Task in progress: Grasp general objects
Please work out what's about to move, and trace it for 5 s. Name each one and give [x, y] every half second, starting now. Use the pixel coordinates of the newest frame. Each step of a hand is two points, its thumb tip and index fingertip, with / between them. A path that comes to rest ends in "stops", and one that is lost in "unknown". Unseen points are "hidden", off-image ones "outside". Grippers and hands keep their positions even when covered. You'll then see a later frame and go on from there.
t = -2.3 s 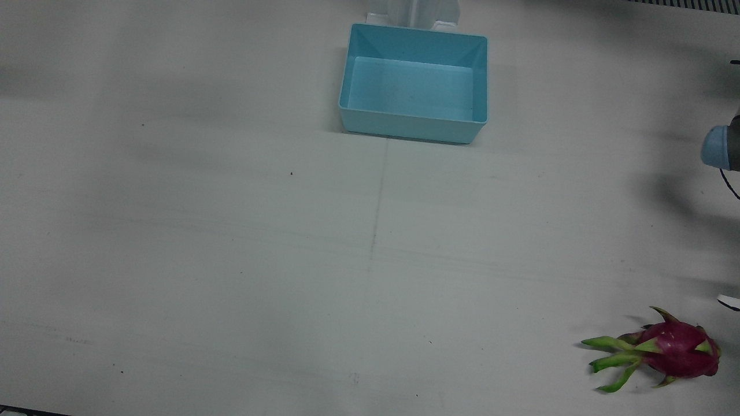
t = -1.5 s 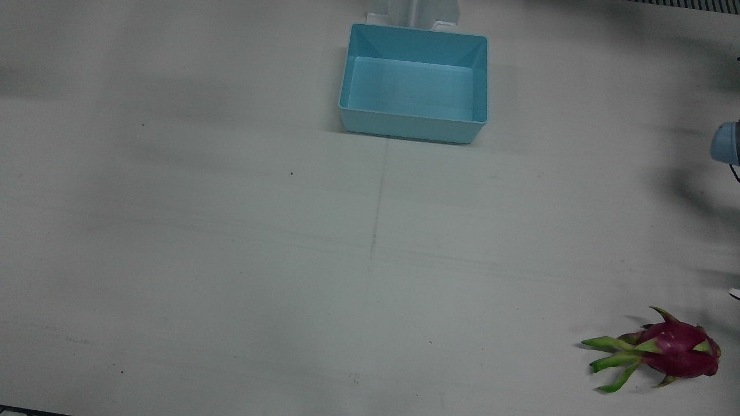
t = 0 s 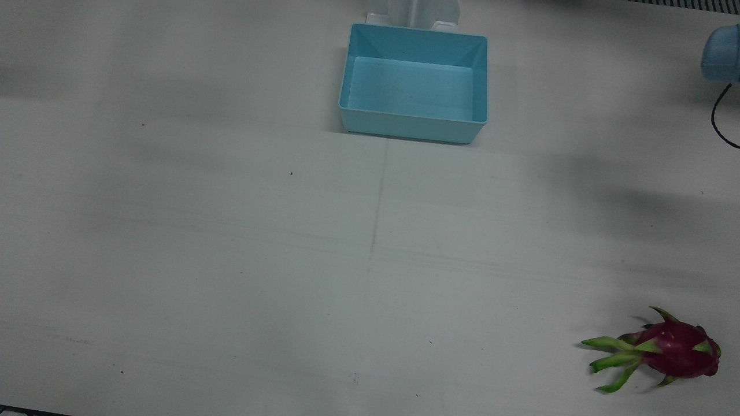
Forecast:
white five-fingered robot hand: outside outside outside [629, 267]/[651, 391] [627, 281]/[647, 403] [626, 292]/[647, 403] [627, 295]/[651, 385] [628, 299]/[655, 368] [631, 297]/[663, 384] [633, 295]/[671, 401] [637, 294]/[678, 415]

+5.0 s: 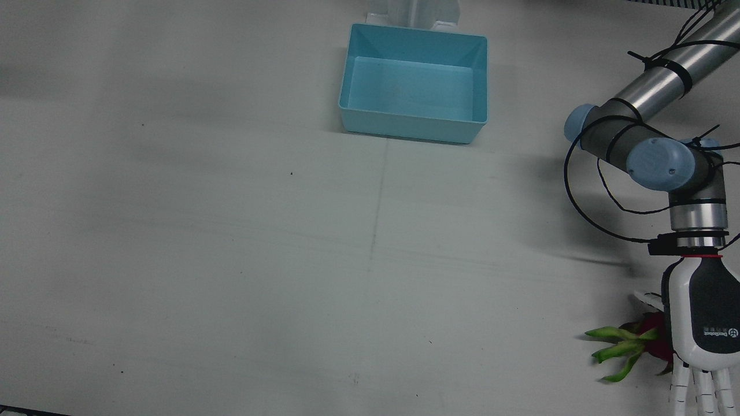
pink dragon fruit with green leaves: [664, 340] [664, 340] [663, 339] [663, 339] [663, 339] [663, 339] [663, 330] [663, 318] [663, 306] [640, 287] [585, 236]
white five-fingered robot hand: [636, 294]/[678, 415] [643, 297]/[684, 415] [643, 295]/[684, 415] [644, 294]/[684, 415] [644, 294]/[678, 398] [643, 294]/[671, 377] [643, 284]/[670, 361] [642, 269]/[672, 347] [642, 254]/[675, 334] [625, 233]/[648, 311] [585, 190]/[583, 257]

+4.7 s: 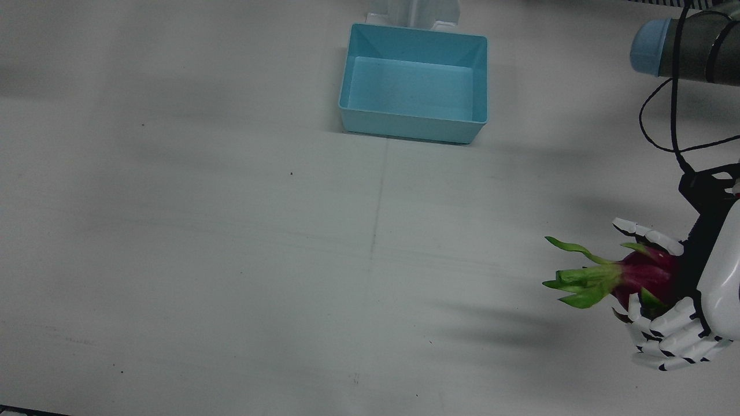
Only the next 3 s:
pink dragon fruit with green leaves: [628, 278] [552, 203] [476, 127] [436, 77] [423, 45] [414, 21] [412, 12]
white five-fingered robot hand: [616, 223]/[632, 300] [560, 164]/[545, 224] [504, 105]/[457, 148] [473, 63]/[411, 94] [460, 35]/[394, 58] [451, 15]/[383, 30] [450, 7]/[380, 20]

